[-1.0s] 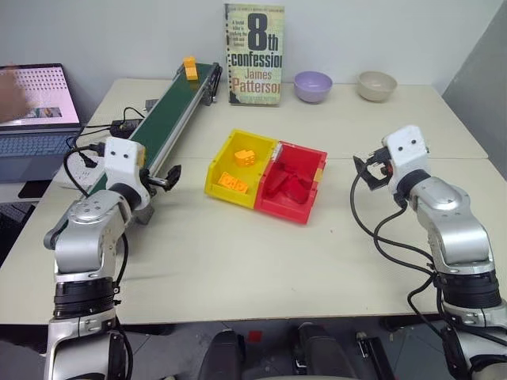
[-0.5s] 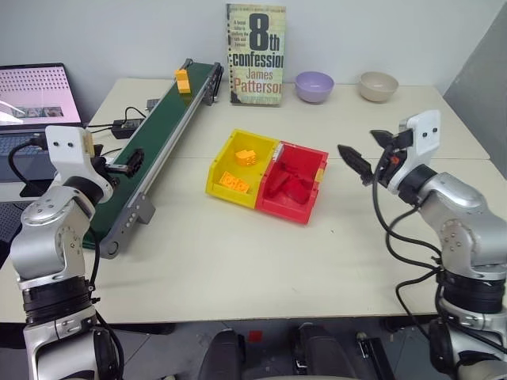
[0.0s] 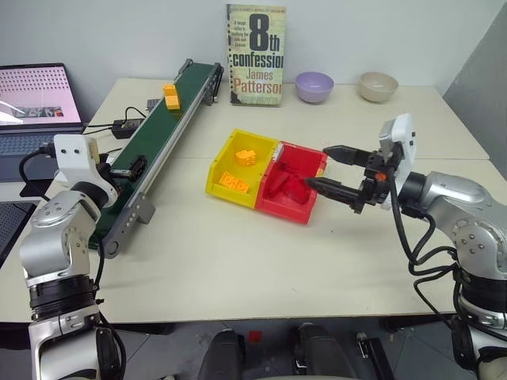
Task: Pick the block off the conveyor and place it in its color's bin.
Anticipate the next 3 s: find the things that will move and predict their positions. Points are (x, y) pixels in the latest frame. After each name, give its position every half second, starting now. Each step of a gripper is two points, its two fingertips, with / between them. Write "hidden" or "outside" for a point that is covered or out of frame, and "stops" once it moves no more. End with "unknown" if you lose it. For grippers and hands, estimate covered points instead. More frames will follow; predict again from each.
orange-yellow toy block: (171, 97) (158, 113) (143, 133) (125, 156) (166, 162) (207, 167) (242, 177)
left gripper: (143, 156)/(103, 154) (146, 151)/(107, 150) (155, 154)/(117, 153) (143, 154)/(112, 154) (185, 153)/(158, 147) (226, 153)/(204, 139) (261, 152)/(240, 129)
right gripper: (304, 180)/(322, 150) (290, 188)/(304, 152) (284, 192)/(298, 154) (274, 183)/(290, 145) (283, 192)/(302, 156) (293, 202)/(314, 166) (300, 207)/(324, 175)

